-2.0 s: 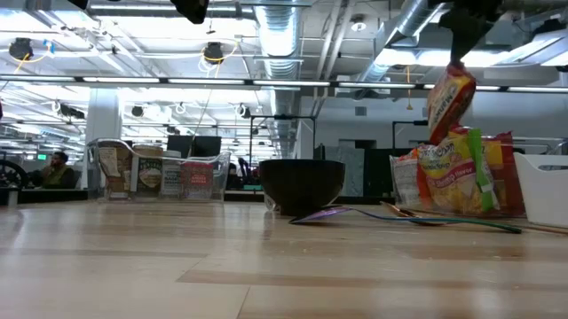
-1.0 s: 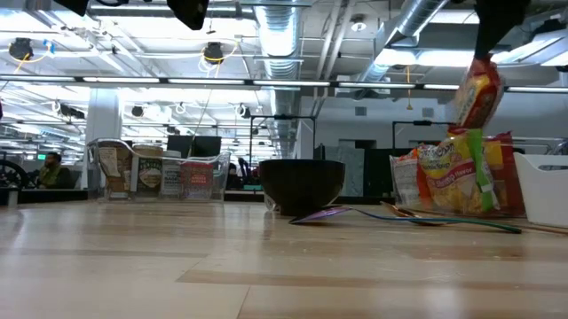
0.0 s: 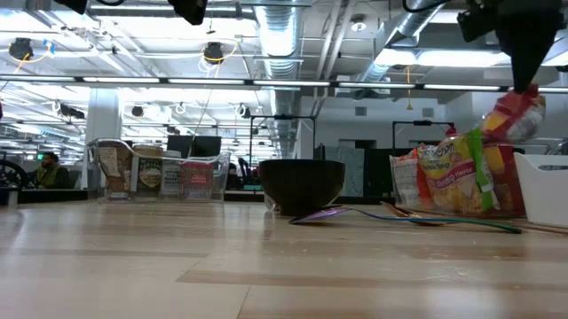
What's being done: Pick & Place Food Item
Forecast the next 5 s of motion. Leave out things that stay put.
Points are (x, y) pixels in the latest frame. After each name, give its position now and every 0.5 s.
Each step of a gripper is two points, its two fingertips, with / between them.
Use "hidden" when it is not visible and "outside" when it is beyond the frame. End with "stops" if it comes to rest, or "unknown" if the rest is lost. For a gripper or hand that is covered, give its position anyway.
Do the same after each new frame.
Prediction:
red and yellow ramen packet: (513, 118) (510, 119) (516, 127) (519, 136) (520, 144) (519, 152) (520, 156) (520, 156) (520, 156) (517, 160) (515, 164)
robot's right gripper: (518, 92)/(518, 92) (510, 93)/(510, 93) (532, 114)/(532, 114) (533, 112)/(533, 112) (538, 130)/(538, 130) (531, 144)/(531, 144) (536, 147)/(532, 145) (536, 117)/(534, 115) (532, 140)/(531, 137) (513, 145)/(512, 142) (524, 149)/(523, 146)

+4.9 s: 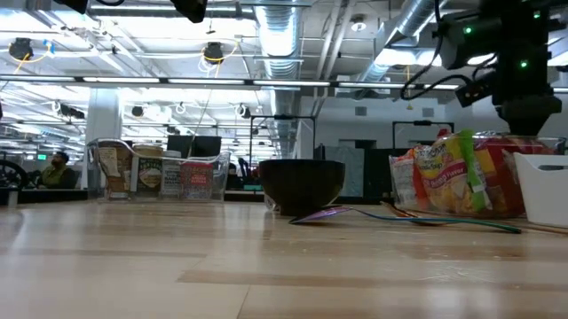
red and yellow ramen packet: (515, 164) (514, 163) (512, 163) (505, 164) (502, 164) (504, 164) (507, 163) stops
clear bin of ramen packets: (477, 179) (477, 179) (477, 179) (471, 179) (465, 178) (468, 178) (471, 178) stops
robot's right gripper: (519, 153)/(518, 151) (511, 138)/(511, 136) (505, 152)/(505, 150) (503, 158)/(504, 156) (508, 154)/(508, 152) (514, 152)/(514, 151) (532, 155)/(532, 154) (514, 145)/(514, 145) (496, 105)/(496, 107) outside outside

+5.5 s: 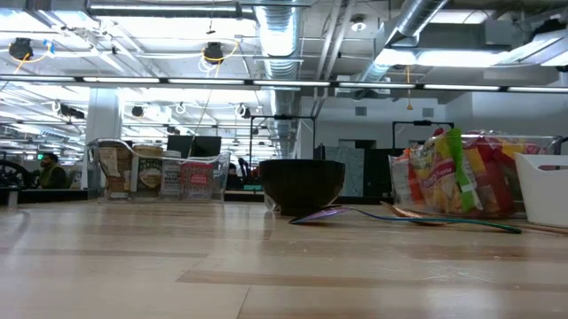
robot's left gripper: outside outside outside (232, 84)/(227, 92) (263, 123)/(265, 116) (272, 169)/(272, 169) (280, 162)/(280, 162) (279, 172)/(279, 172) (268, 199)/(268, 199) (260, 180)/(260, 180) (280, 198)/(280, 198)
robot's right gripper: outside (410, 12)/(397, 35) (379, 77)/(374, 89) (373, 72)/(370, 83) (372, 66)/(370, 80) (368, 59)/(366, 75) (370, 60)/(367, 76) (372, 59)/(368, 75) (379, 47)/(373, 65) stops

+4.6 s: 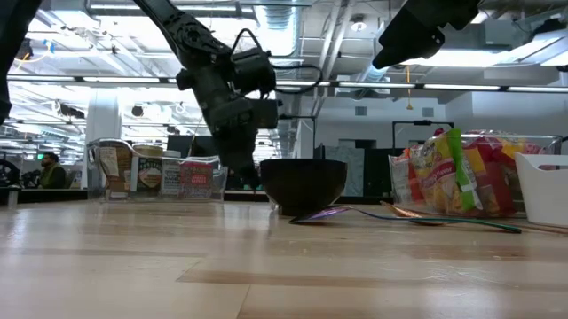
robot's left gripper: (256, 186)/(256, 186) (290, 190)/(290, 190) (306, 147)/(306, 147) (314, 136)/(327, 128) (320, 170)/(335, 167) (321, 192)/(333, 193) (313, 195)/(325, 197) (312, 196)/(322, 195) (308, 192)/(313, 192) (289, 124)/(282, 128) (296, 130)/(286, 143)
robot's right gripper: (382, 46)/(376, 65) (382, 46)/(375, 65) (392, 62)/(387, 76) (405, 32)/(400, 50) (446, 20)/(434, 39) (458, 5)/(444, 26) (456, 4)/(442, 25) (456, 4)/(442, 25) (456, 4)/(442, 25) outside/(449, 18) outside

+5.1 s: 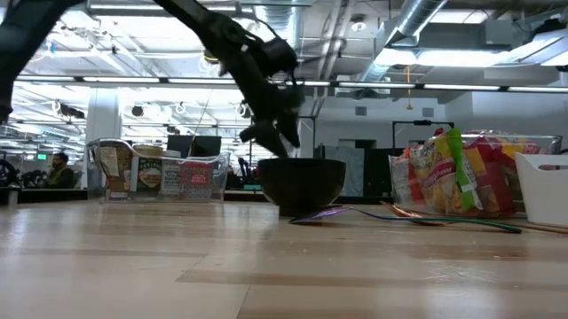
clear jar of brown spice: hidden hidden hidden hidden hidden hidden (288, 95) (284, 16) (287, 2) hidden hidden
robot's left gripper: (300, 143)/(289, 156) (310, 158)/(290, 165) (307, 181)/(285, 188) (313, 178)/(292, 182) (310, 205)/(296, 209) (292, 201)/(280, 202) (312, 106)/(306, 100) (291, 13)/outside outside outside outside
robot's right gripper: outside outside outside outside outside outside outside (425, 4)/(418, 6) outside outside outside

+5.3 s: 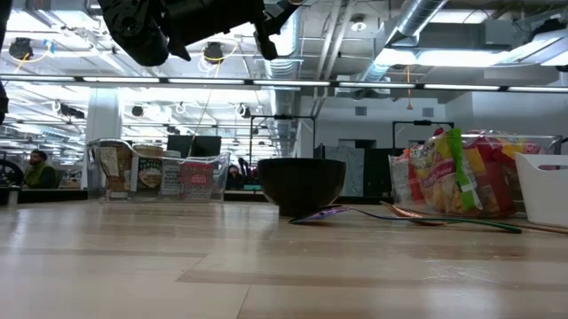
robot's left gripper: outside outside outside (308, 10)/outside (304, 26)/(305, 44) outside outside outside outside outside outside

